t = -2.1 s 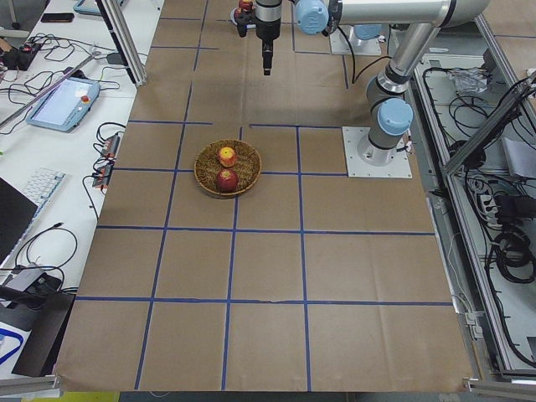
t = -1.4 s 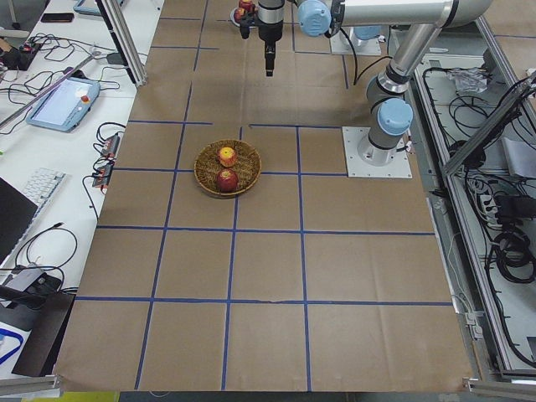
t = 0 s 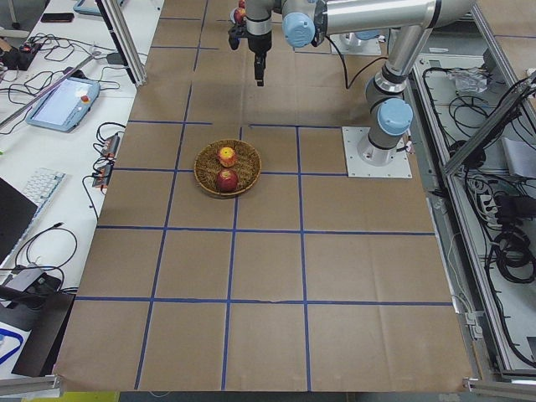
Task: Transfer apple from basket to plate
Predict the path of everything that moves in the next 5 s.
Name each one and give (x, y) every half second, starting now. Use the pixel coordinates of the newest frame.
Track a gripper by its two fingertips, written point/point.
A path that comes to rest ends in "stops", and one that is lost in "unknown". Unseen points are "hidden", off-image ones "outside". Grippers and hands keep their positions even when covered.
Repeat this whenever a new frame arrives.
yellow-red apple: (227, 157) (227, 157) (227, 157) (227, 157) (227, 157) (227, 158) (227, 141) (227, 119) (227, 98) (231, 91) (235, 83)
robot's left gripper: (262, 85)/(264, 69) (230, 118)/(237, 102) (217, 148)/(226, 132) (222, 158)/(226, 140) (225, 164)/(228, 146) (223, 165)/(225, 151) (220, 159)/(221, 149) (220, 132)/(219, 122) (226, 101)/(224, 92) (232, 87)/(229, 79) (236, 82)/(233, 74)

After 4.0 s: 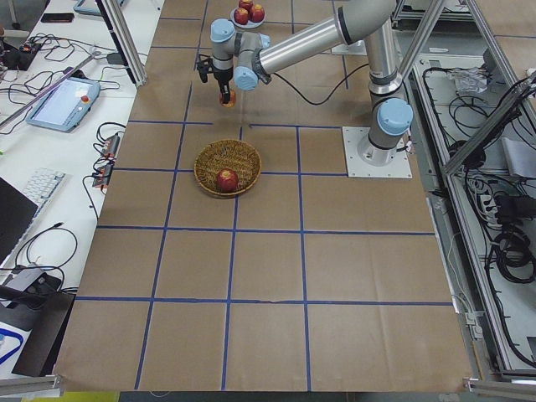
yellow-red apple: (227, 98) (231, 91) (235, 84) stops
robot's left gripper: (226, 102)/(223, 93) (232, 87)/(229, 79) (236, 82)/(233, 74) (236, 83)/(232, 71) (230, 73)/(226, 59) (232, 72)/(232, 58) (242, 71)/(243, 56) (245, 69)/(247, 53) (248, 69)/(251, 52) stops
robot's right gripper: outside outside outside outside outside outside outside (226, 23)/(227, 10) (226, 59)/(227, 46) (230, 76)/(231, 63) (238, 86)/(238, 73)

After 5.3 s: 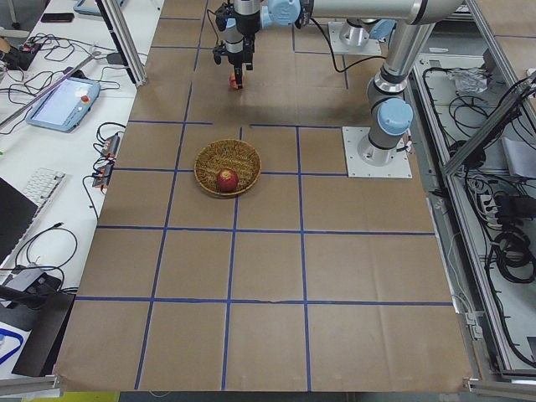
yellow-red apple: (237, 80) (230, 63) (224, 48) hidden hidden hidden hidden hidden hidden hidden hidden
robot's right gripper: (241, 87)/(241, 75) (236, 82)/(236, 74) (227, 52)/(227, 45) (228, 9)/(227, 2) outside outside (249, 0)/outside (249, 1)/outside outside outside outside

